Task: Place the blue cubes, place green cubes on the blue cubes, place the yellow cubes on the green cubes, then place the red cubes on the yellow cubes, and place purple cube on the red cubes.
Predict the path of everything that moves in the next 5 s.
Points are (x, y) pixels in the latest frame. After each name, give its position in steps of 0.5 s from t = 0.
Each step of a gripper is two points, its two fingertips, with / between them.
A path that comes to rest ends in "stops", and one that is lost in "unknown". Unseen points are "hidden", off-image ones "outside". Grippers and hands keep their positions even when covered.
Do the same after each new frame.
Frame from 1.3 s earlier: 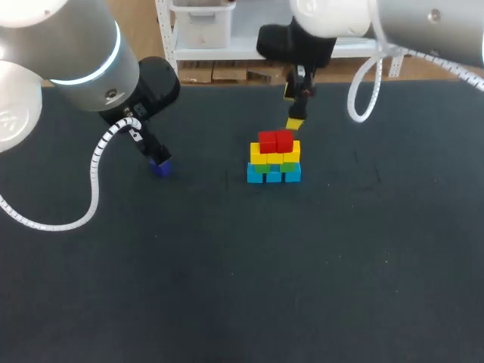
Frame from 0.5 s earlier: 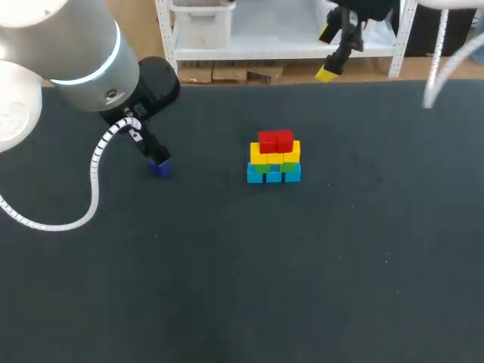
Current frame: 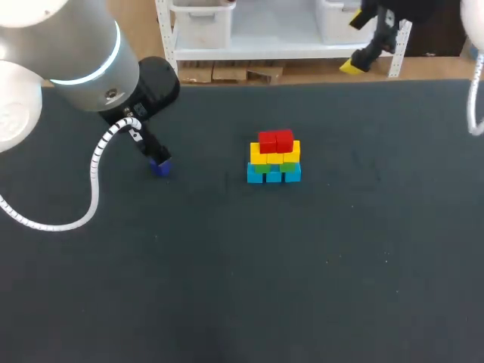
purple cube: (161, 166) (161, 166) (161, 166) (161, 166) (161, 166) (161, 166) (161, 166) (161, 166) (160, 164) (159, 159) (163, 151)
robot's left gripper: (137, 119)/(162, 157) (137, 119)/(162, 157) (137, 119)/(162, 157) (137, 119)/(162, 157) (131, 119)/(156, 157) (114, 111)/(141, 145) (128, 122)/(158, 147) (139, 141)/(167, 163) (145, 152)/(166, 166) (152, 155)/(162, 161) (160, 149)/(168, 157)
robot's right gripper: (347, 69)/(355, 28) (381, 72)/(397, 29) (396, 74)/(418, 32) (400, 76)/(424, 34) stops

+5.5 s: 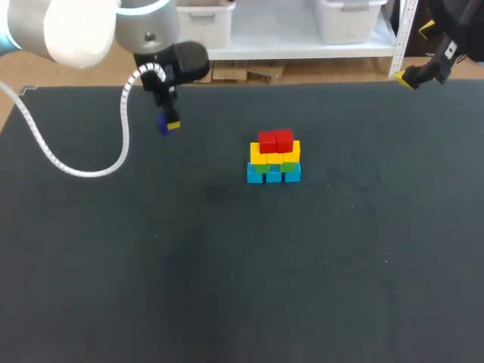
purple cube: (167, 123) (182, 110) (215, 111) (242, 113) (260, 119) (269, 123) (278, 128) stops
robot's left gripper: (170, 112)/(173, 124) (189, 99)/(189, 112) (223, 100)/(221, 113) (251, 105)/(249, 117) (268, 112)/(266, 122) (280, 120)/(278, 131) (287, 121)/(285, 132) stops

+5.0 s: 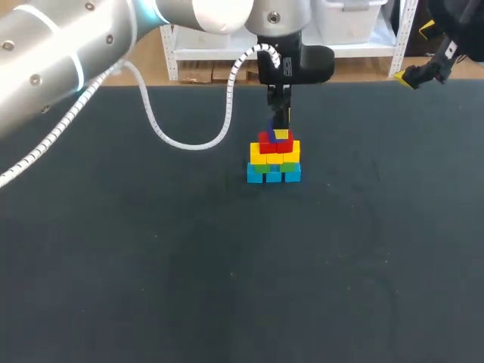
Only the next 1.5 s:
robot's left gripper: (285, 122)/(283, 135) (287, 109)/(284, 138) (262, 85)/(262, 116) (206, 67)/(216, 101)

